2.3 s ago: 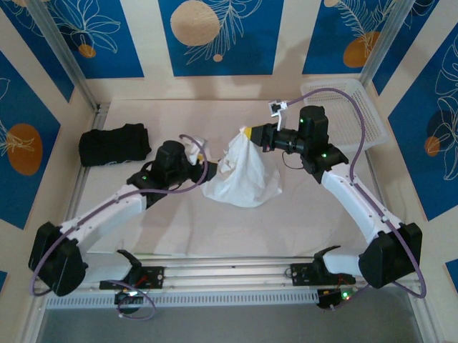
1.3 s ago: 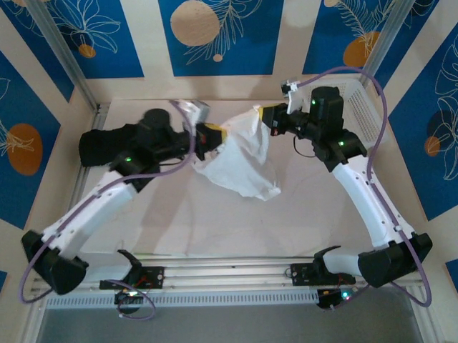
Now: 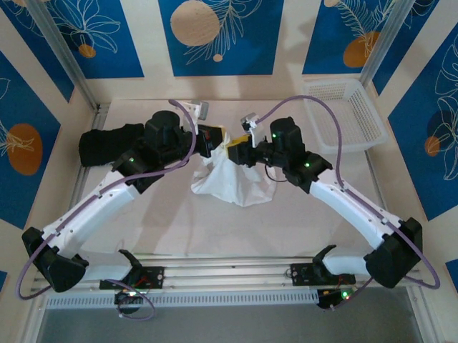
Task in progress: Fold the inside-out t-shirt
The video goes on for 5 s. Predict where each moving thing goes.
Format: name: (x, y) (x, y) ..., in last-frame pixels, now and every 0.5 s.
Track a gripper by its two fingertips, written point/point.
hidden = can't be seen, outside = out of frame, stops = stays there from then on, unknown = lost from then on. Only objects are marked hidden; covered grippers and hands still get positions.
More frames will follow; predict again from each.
white t-shirt: (234, 177) (240, 177) (243, 177) (244, 179) (244, 181) (244, 182) (243, 182) (243, 182) (243, 182) (243, 178) (241, 173)
robot's left gripper: (224, 130)/(224, 131) (214, 141)/(219, 142) (217, 154)/(227, 160) (233, 156)/(233, 157) (234, 161)/(234, 161) (233, 161)/(233, 161) (231, 160)/(231, 160) (214, 153)/(221, 156) (216, 158)/(224, 164) (233, 148)/(233, 148) (213, 135)/(213, 135)
robot's right gripper: (227, 147)/(233, 142) (246, 139)/(246, 138) (244, 143)/(244, 143) (251, 144)/(251, 144) (256, 153)/(261, 150) (244, 170)/(249, 164) (244, 163)/(245, 163) (251, 155)/(252, 155) (249, 154)/(249, 154) (254, 151)/(254, 151) (264, 141)/(264, 141)

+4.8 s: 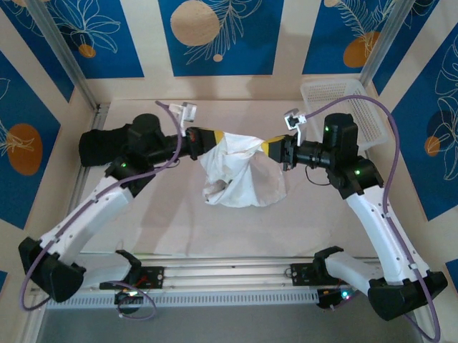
white t-shirt: (242, 171) (240, 174) (245, 183) (245, 184) (245, 184) (243, 184) stops
robot's left gripper: (221, 134)/(221, 134) (207, 144)/(207, 144) (214, 157)/(221, 163) (231, 162)/(238, 172) (239, 163)/(242, 167) (235, 156)/(235, 156) (231, 155)/(231, 155) (232, 157)/(232, 157) (229, 161)/(229, 161) (226, 162)/(226, 162) (225, 162)/(225, 162)
robot's right gripper: (263, 144)/(263, 144) (258, 143)/(258, 143) (252, 147)/(252, 147) (250, 150)/(250, 150) (249, 150)/(249, 150) (253, 147)/(254, 147) (258, 160)/(264, 156) (234, 173)/(237, 170) (242, 171)/(243, 171) (245, 169)/(245, 169) (249, 167)/(249, 167)

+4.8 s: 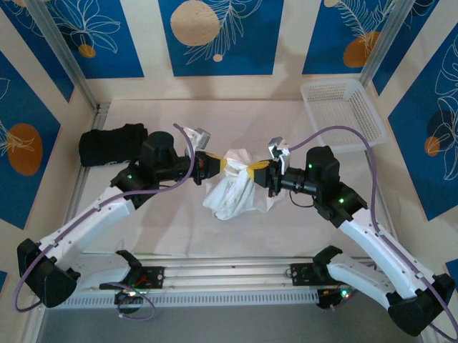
white t-shirt: (241, 186) (241, 184) (239, 183) (236, 182) (237, 184) (238, 186) (236, 188) (236, 189) (238, 189) (234, 174) (236, 174)
robot's left gripper: (224, 161)/(225, 161) (226, 162)/(228, 164) (223, 156)/(223, 156) (217, 156)/(217, 156) (220, 163)/(220, 163) (220, 163)/(220, 163) (208, 159)/(212, 164) (188, 167)/(199, 176) (195, 184)/(205, 194) (204, 175)/(204, 175) (213, 141)/(213, 141)
robot's right gripper: (249, 168)/(249, 168) (247, 164)/(248, 163) (249, 171)/(250, 171) (248, 188)/(253, 178) (240, 169)/(245, 159) (239, 165)/(239, 165) (230, 170)/(230, 170) (225, 162)/(225, 162) (228, 159)/(228, 158) (236, 143)/(237, 143) (242, 113)/(242, 112)

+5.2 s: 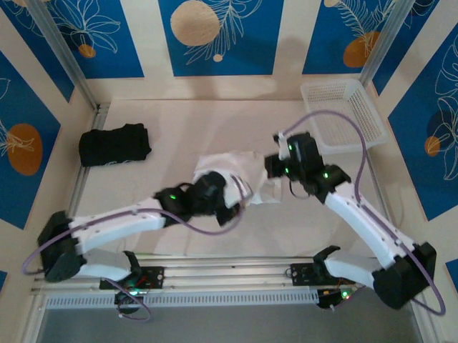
white t-shirt: (238, 180) (239, 185) (239, 190) (238, 176) (235, 149) (232, 123) (234, 129) (237, 143) (241, 157) (239, 163) (234, 173)
robot's left gripper: (243, 205)/(243, 205) (222, 187)/(234, 197) (191, 186)/(205, 184) (194, 187)/(207, 185) (203, 187)/(204, 186) (188, 135)/(188, 135) (178, 185)/(193, 189) (206, 177)/(221, 180) (231, 170)/(240, 172) (232, 154)/(232, 154) (202, 134)/(202, 134)
robot's right gripper: (266, 159)/(267, 159) (259, 177)/(270, 175) (233, 163)/(248, 160) (243, 148)/(258, 147) (244, 156)/(247, 154) (268, 95)/(268, 95) (276, 167)/(290, 166) (253, 172)/(268, 170) (263, 167)/(267, 166) (269, 156)/(270, 155) (270, 162)/(271, 162)

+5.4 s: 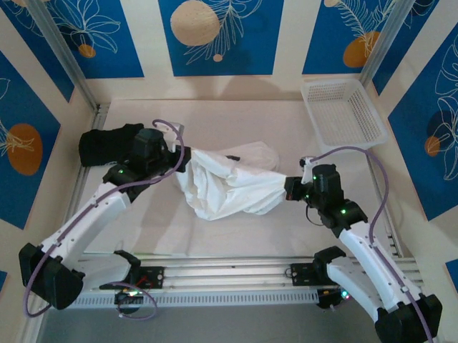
robot's left gripper: (189, 149)/(189, 149) (186, 149)/(186, 149) (197, 153)/(197, 153) (197, 152)/(198, 152) (185, 152)/(197, 154) (224, 163)/(239, 175) (239, 167)/(239, 167) (236, 164)/(236, 164) stops
robot's right gripper: (287, 179)/(287, 179) (306, 171)/(307, 171) (260, 181)/(274, 174) (252, 168)/(256, 165) (246, 158)/(247, 158) (245, 157)/(246, 157) (254, 159)/(254, 159) (261, 157)/(266, 155) (259, 176)/(264, 173) (245, 173)/(249, 172) (246, 170)/(251, 169)

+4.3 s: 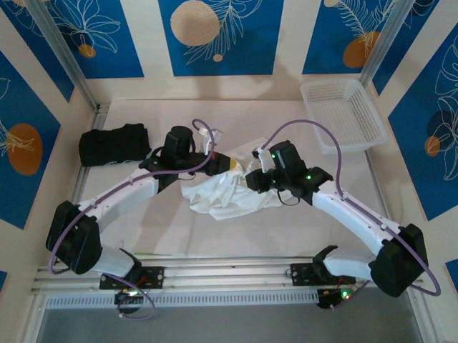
robot's left gripper: (234, 163)/(234, 163) (234, 163)/(234, 163) (230, 159)/(230, 159) (217, 152)/(217, 152) (209, 155)/(219, 161) (232, 162)/(239, 168) (245, 160)/(245, 160) (229, 153)/(229, 153) (226, 166)/(226, 167) (224, 172)/(232, 180) (216, 160)/(229, 172)
robot's right gripper: (247, 179)/(251, 177) (244, 171)/(251, 170) (251, 167)/(251, 167) (250, 154)/(251, 154) (250, 154)/(250, 154) (251, 154)/(251, 154) (257, 152)/(257, 152) (265, 145)/(265, 145) (259, 148)/(259, 148) (249, 153)/(249, 153) (248, 154)/(248, 154)

